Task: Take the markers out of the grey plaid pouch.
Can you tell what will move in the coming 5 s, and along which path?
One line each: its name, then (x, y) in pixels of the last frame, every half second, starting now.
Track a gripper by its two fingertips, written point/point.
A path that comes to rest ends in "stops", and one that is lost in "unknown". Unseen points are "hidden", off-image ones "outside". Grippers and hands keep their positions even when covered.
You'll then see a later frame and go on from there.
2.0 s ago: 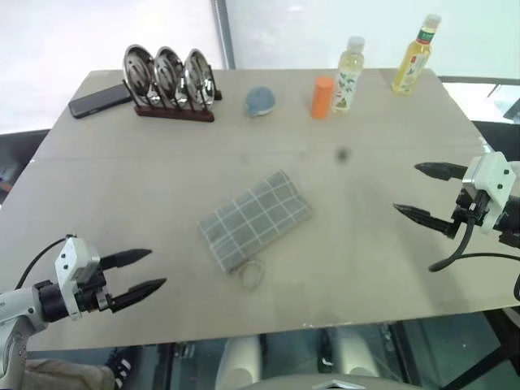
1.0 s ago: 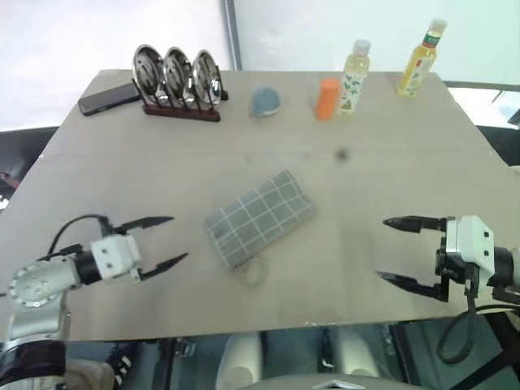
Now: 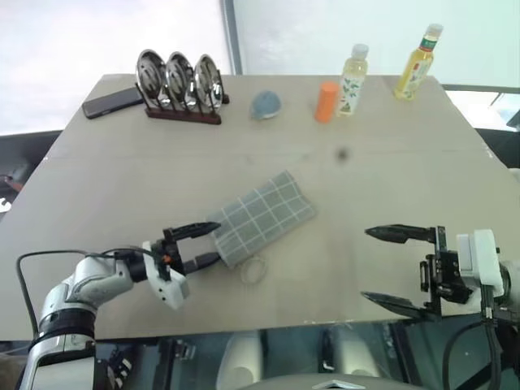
grey plaid pouch: (259, 219) (263, 218) (275, 203) (313, 197) (316, 193) (323, 188) (327, 183) (322, 187) (318, 189) (311, 200) (310, 212)
left gripper: (221, 225)/(223, 254) (229, 230)/(228, 247) (239, 216)/(237, 223) (268, 214)/(268, 219) (273, 210)/(273, 215) (279, 206)/(279, 210) (284, 202)/(285, 206) (279, 209)/(281, 213) (275, 214)/(276, 218) (274, 222)/(279, 227) (266, 229)/(271, 234)
right gripper: (364, 232)/(361, 293) (362, 226)/(357, 286) (355, 211)/(342, 258) (321, 208)/(305, 237) (296, 215)/(281, 235) (287, 212)/(280, 223) (289, 204)/(288, 207) (347, 171)/(346, 175) (393, 145)/(392, 149) (406, 182)/(396, 194) (357, 180)/(354, 185)

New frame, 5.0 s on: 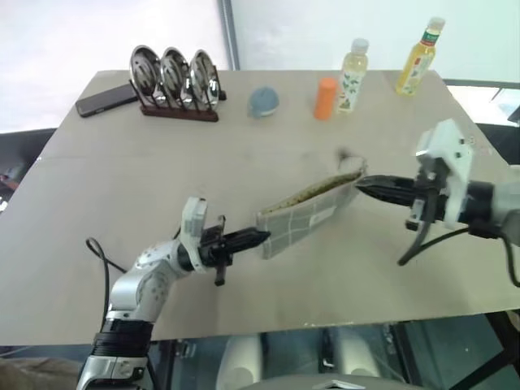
grey plaid pouch: (310, 212) (313, 220) (314, 238) (317, 247) (320, 246) (325, 237) (325, 211) (301, 195) (289, 194) (304, 198) (307, 200)
green highlighter marker: hidden hidden hidden hidden hidden hidden (353, 204) (410, 163) (406, 174) (383, 181) hidden
left gripper: (266, 229)/(271, 234) (266, 232)/(271, 236) (271, 239)/(275, 242) (271, 246)/(275, 250) (276, 244)/(280, 249) (285, 236)/(287, 241) (279, 218)/(282, 222) (258, 209)/(263, 213) (253, 217)/(258, 219) (264, 218)/(269, 222) (267, 226)/(271, 230)
right gripper: (357, 180)/(354, 185) (309, 207)/(307, 213) (318, 225)/(317, 232) (299, 238)/(299, 251) (299, 235)/(300, 253) (306, 228)/(307, 246) (351, 202)/(350, 211) (411, 167)/(408, 173) (408, 179)/(405, 184) (378, 148)/(365, 170) (344, 162)/(337, 178)

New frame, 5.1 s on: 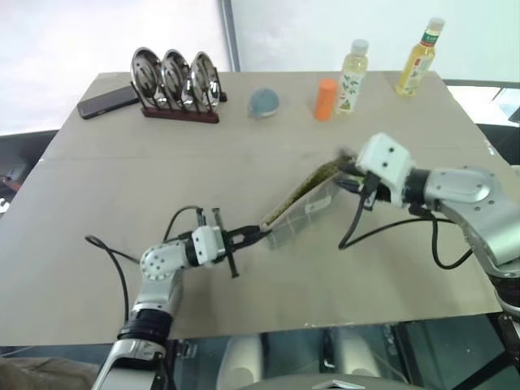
grey plaid pouch: (307, 201) (310, 209) (311, 214) (317, 222) (317, 232) (314, 226) (315, 228) (313, 221) (311, 213) (308, 207) (295, 201)
black marker with red cap: hidden hidden hidden hidden hidden hidden hidden hidden hidden (335, 184) (386, 147)
left gripper: (267, 227)/(271, 232) (271, 234)/(272, 239) (271, 232)/(273, 237) (269, 222)/(272, 230) (269, 237)/(272, 245) (268, 236)/(271, 243) (270, 240)/(273, 246) (270, 242)/(273, 247) (269, 235)/(272, 239) (265, 216)/(269, 220) (254, 212)/(259, 214)
right gripper: (337, 167)/(332, 180) (327, 192)/(323, 205) (303, 205)/(300, 214) (305, 218)/(303, 226) (295, 231)/(294, 237) (292, 222)/(292, 234) (295, 222)/(295, 238) (292, 217)/(290, 234) (294, 214)/(292, 226) (320, 193)/(318, 204) (387, 139)/(384, 148)

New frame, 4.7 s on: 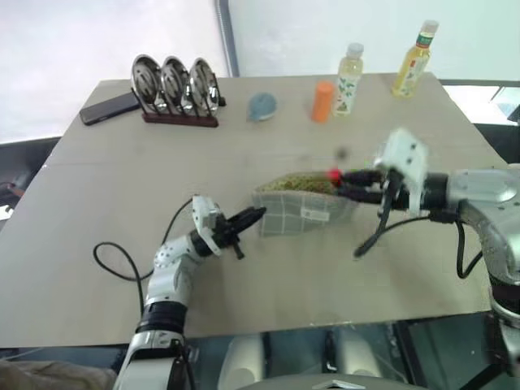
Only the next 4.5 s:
grey plaid pouch: (305, 203) (288, 199) (288, 202) (286, 200) (265, 184) (201, 180) (220, 191) (241, 189) stops
black marker with red cap: (335, 184) (421, 122) (422, 173) (422, 204) hidden (422, 204) stops
left gripper: (262, 206)/(266, 210) (249, 215)/(253, 218) (247, 218)/(252, 220) (245, 215)/(250, 217) (220, 195)/(225, 197) (165, 205)/(172, 206) (166, 211)/(185, 226) (167, 246)/(184, 265) (167, 243)/(183, 261) (168, 233)/(184, 252)
right gripper: (336, 177)/(333, 190) (421, 113)/(418, 120) (420, 157)/(409, 163) (414, 161)/(396, 172) (370, 170)/(353, 188) (349, 199)/(335, 219) (353, 210)/(340, 232) (367, 225)/(356, 247) (403, 241)/(384, 268) (428, 250)/(403, 281)

